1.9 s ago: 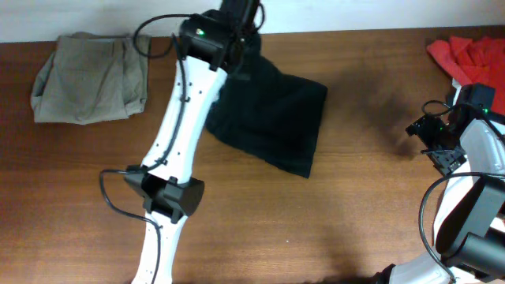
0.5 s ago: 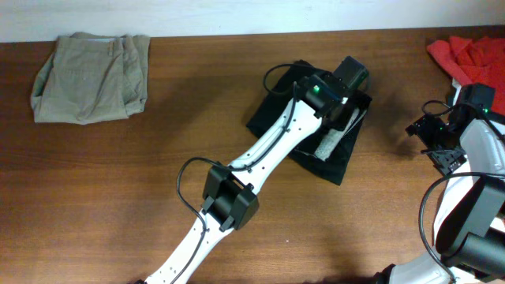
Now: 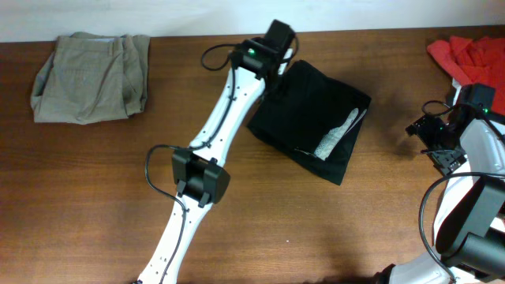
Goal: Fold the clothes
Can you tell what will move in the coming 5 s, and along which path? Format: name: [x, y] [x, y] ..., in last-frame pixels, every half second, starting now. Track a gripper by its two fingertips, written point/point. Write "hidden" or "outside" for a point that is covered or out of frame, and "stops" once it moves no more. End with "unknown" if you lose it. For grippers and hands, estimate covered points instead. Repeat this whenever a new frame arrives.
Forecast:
black shorts: [313, 122] [313, 122] [316, 133] [316, 144] stops
robot's left gripper: [269, 91]/[286, 95] [300, 130]/[306, 133] [307, 148]/[307, 148] [340, 140]/[343, 142] [353, 117]/[361, 124] [353, 124]/[363, 131] [313, 95]/[332, 104] [316, 150]/[318, 151] [329, 184]/[331, 185] [279, 109]/[308, 123] [262, 125]/[285, 127]

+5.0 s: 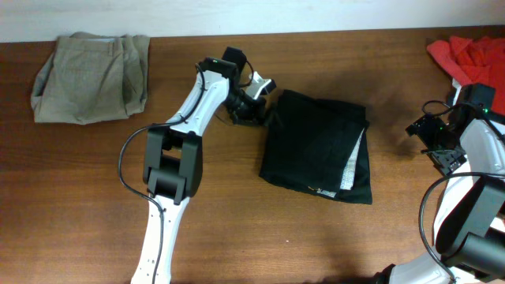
black shorts: [317, 147] [306, 144] [268, 130] [183, 92] [143, 70] [129, 60] [111, 52] [100, 49] [92, 50] [90, 56] [88, 62]
robot's left gripper: [262, 125]/[285, 127] [293, 140]/[299, 143] [230, 111]/[230, 111] [144, 75]/[144, 75] [114, 62]/[114, 62] [94, 46]/[94, 46] [81, 32]/[81, 32] [68, 24]/[68, 24] [34, 37]/[66, 42] [76, 52]/[93, 52] [110, 84]/[113, 84]

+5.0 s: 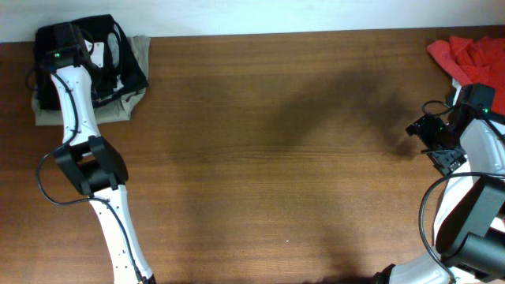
robot's left gripper: [110, 84]/[113, 84] [82, 24]/[119, 21] [87, 41]/[123, 36] [87, 41]/[123, 36] [87, 41]/[123, 36] [87, 41]/[123, 36] [87, 41]/[123, 36] [87, 41]/[123, 36] [87, 41]/[123, 36] [96, 43]/[131, 39] [146, 111]/[187, 118]
robot's right gripper: [411, 136]/[435, 165] [411, 136]/[435, 165] [395, 127]/[413, 158] [400, 106]/[428, 116] [384, 197]/[430, 195] [364, 171]/[406, 167] [361, 165]/[406, 159] [351, 173]/[392, 168] stops

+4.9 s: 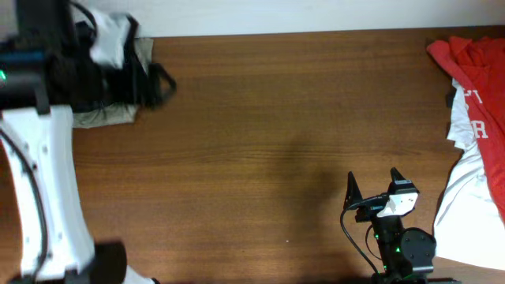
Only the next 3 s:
robot's left gripper: [135, 85]/[176, 88] [137, 128]/[184, 145] [128, 167]/[175, 172] [117, 186]/[157, 176] stops

